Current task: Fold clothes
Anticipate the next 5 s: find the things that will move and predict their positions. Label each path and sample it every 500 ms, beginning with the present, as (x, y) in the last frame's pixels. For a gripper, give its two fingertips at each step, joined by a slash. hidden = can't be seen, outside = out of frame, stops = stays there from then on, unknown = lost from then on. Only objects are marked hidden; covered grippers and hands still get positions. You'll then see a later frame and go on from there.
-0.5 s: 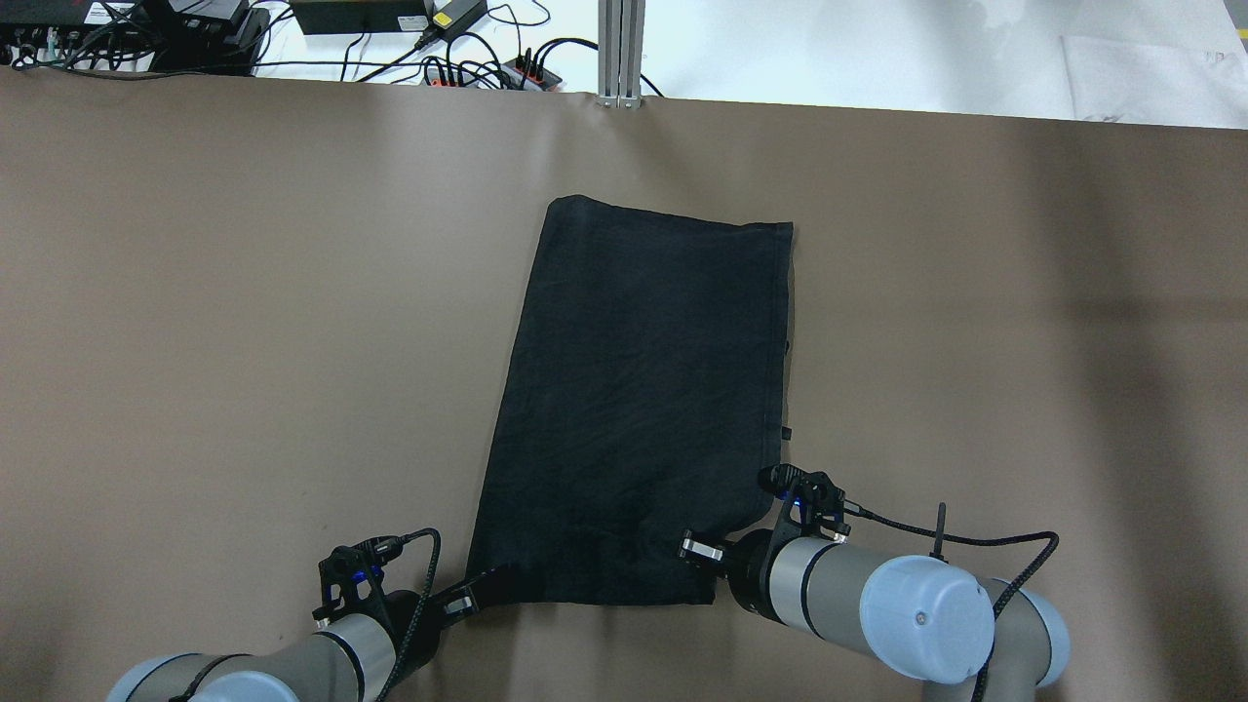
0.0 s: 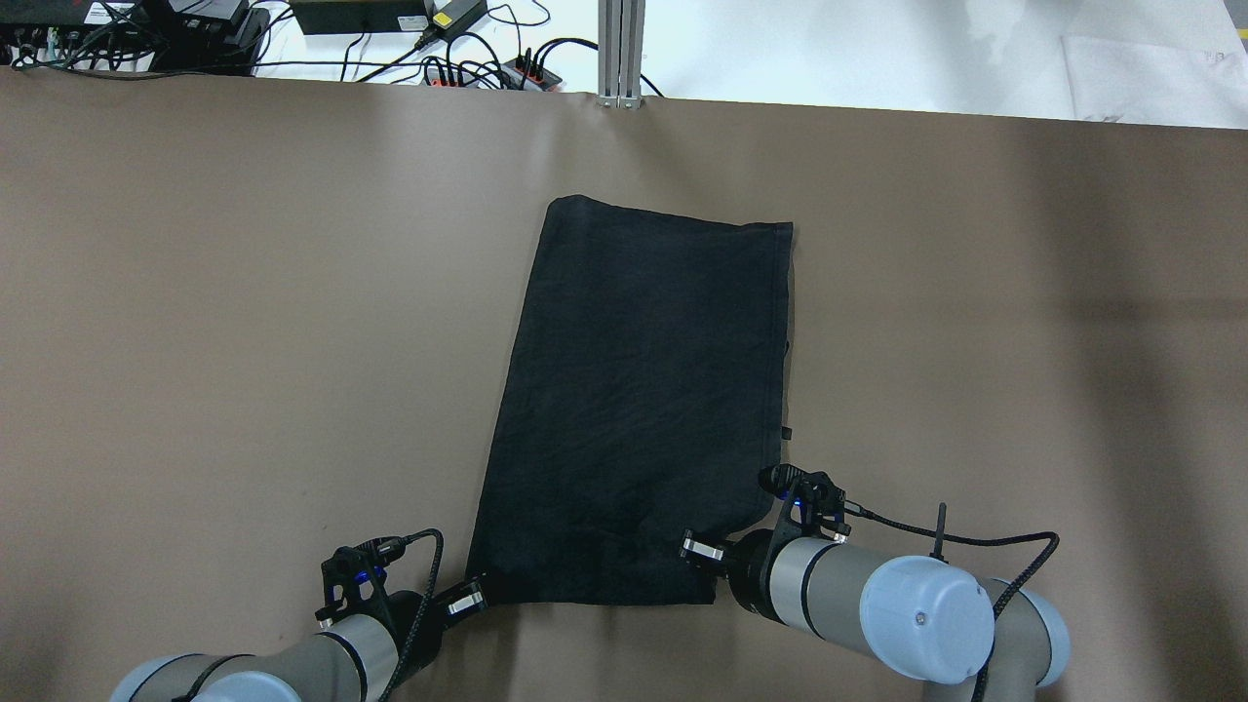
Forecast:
black garment: (640, 408) (644, 444) (648, 480) (648, 490) (647, 438) (649, 409) (652, 398) (655, 388) stops
robot's left gripper: (466, 586)/(510, 567) (508, 573)/(510, 572) (499, 579)/(501, 578) (542, 637)/(544, 636) (531, 543)/(532, 542) (536, 374)/(537, 373) (520, 322)/(521, 320) (530, 314)/(532, 312) (516, 298)/(530, 286) (430, 240)/(476, 202) (384, 216)/(435, 183)
robot's right gripper: (686, 541)/(690, 543) (685, 543)/(690, 545) (726, 595)/(731, 596) (725, 621)/(730, 623) (726, 507)/(730, 509) (724, 402)/(727, 405) (729, 351)/(732, 353) (719, 333)/(723, 336) (726, 297)/(753, 318) (686, 316)/(742, 352) (690, 342)/(756, 361)

